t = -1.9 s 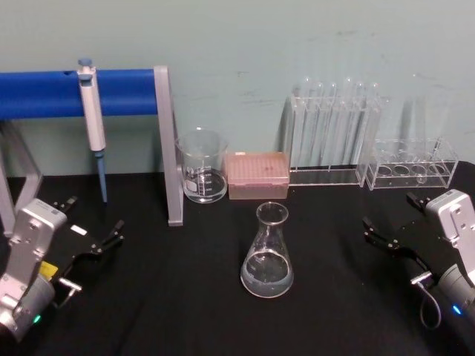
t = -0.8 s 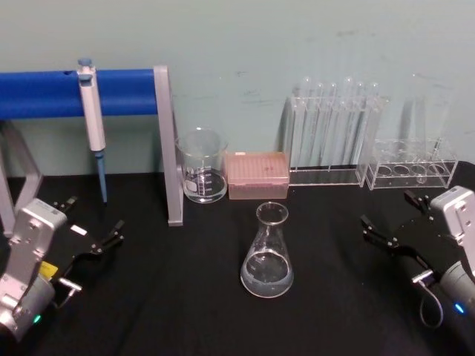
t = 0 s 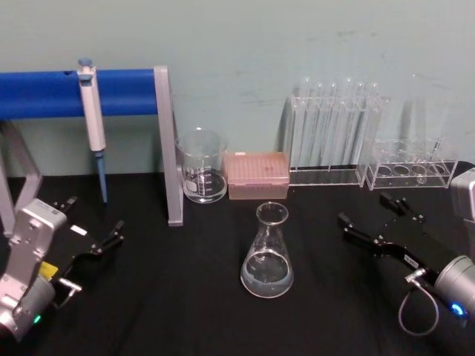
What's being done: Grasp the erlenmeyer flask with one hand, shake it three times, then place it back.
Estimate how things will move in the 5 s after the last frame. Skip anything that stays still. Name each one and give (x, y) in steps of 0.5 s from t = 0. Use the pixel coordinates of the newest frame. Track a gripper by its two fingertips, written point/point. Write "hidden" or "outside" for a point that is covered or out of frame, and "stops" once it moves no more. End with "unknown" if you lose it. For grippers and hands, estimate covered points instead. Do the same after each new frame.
glass erlenmeyer flask: (268, 254) (268, 254) (268, 254) (268, 254) (268, 254) (268, 254) (268, 254) (268, 254) (268, 248) (269, 243) (271, 232)
robot's right gripper: (342, 218)/(382, 196) (322, 232)/(359, 210) (286, 250)/(321, 225) (258, 249)/(292, 222) (249, 241)/(282, 213) (245, 237)/(278, 209) (246, 235)/(279, 207) (247, 233)/(277, 208) (254, 226)/(270, 214) (254, 225)/(270, 212) (261, 202)/(277, 190)

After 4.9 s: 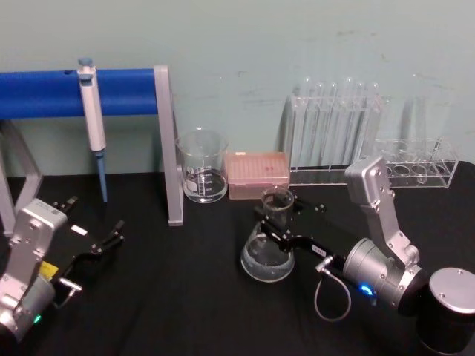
glass erlenmeyer flask: (269, 238) (275, 209) (283, 205) (283, 206) (269, 212) (254, 219) (239, 228) (232, 232) (241, 226) (264, 217) (291, 208)
robot's right gripper: (259, 209)/(275, 197) (267, 178)/(285, 167) (274, 174)/(293, 163) (274, 175)/(292, 164) (264, 179)/(282, 168) (243, 189)/(260, 177) (228, 196)/(245, 183) (218, 201)/(235, 188) (228, 195)/(245, 183) (257, 181)/(275, 170) (288, 171)/(307, 161)

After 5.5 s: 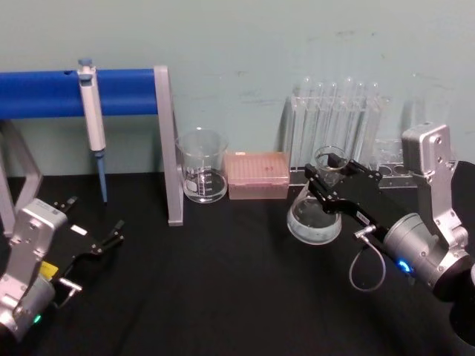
glass erlenmeyer flask: (317, 200) (305, 202) (294, 205) (267, 216) (242, 228) (229, 237) (237, 230) (263, 212) (283, 202) (298, 195) (307, 192)
robot's right gripper: (311, 167)/(331, 158) (312, 167)/(332, 159) (289, 172)/(308, 162) (255, 184)/(273, 173) (229, 197)/(246, 183) (214, 210)/(229, 194) (220, 203)/(236, 188) (252, 180)/(270, 168) (276, 169)/(296, 159) (296, 160)/(316, 152) (298, 160)/(319, 152)

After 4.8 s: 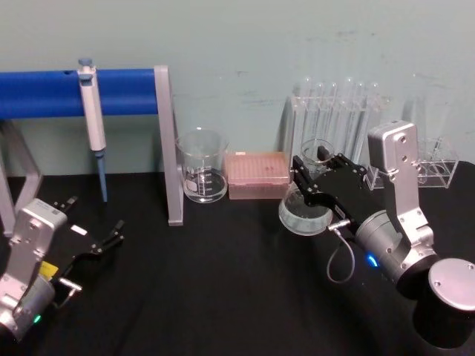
glass erlenmeyer flask: (308, 191) (297, 195) (282, 198) (265, 209) (255, 221) (255, 230) (255, 240) (255, 249) (255, 258) stops
robot's right gripper: (299, 159)/(320, 151) (291, 160)/(311, 151) (274, 166)/(294, 156) (253, 177)/(272, 166) (241, 191)/(258, 177) (242, 201)/(259, 188) (243, 209)/(259, 195) (241, 222)/(256, 208) (241, 230)/(256, 216) (242, 232)/(257, 218) (243, 234)/(258, 220)

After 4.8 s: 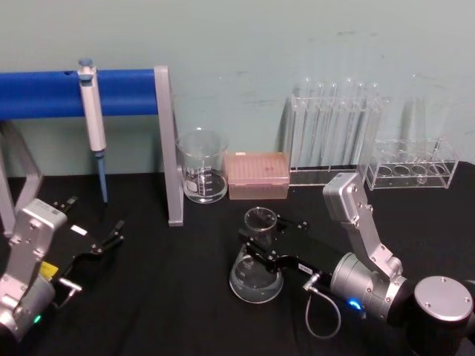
robot's right gripper: (243, 233)/(258, 219) (243, 234)/(258, 220) (238, 241)/(262, 218) (235, 244)/(267, 214) (236, 247)/(268, 216) (258, 251)/(290, 220) (279, 247)/(312, 216) (298, 223)/(336, 200) (294, 219)/(332, 198) stops

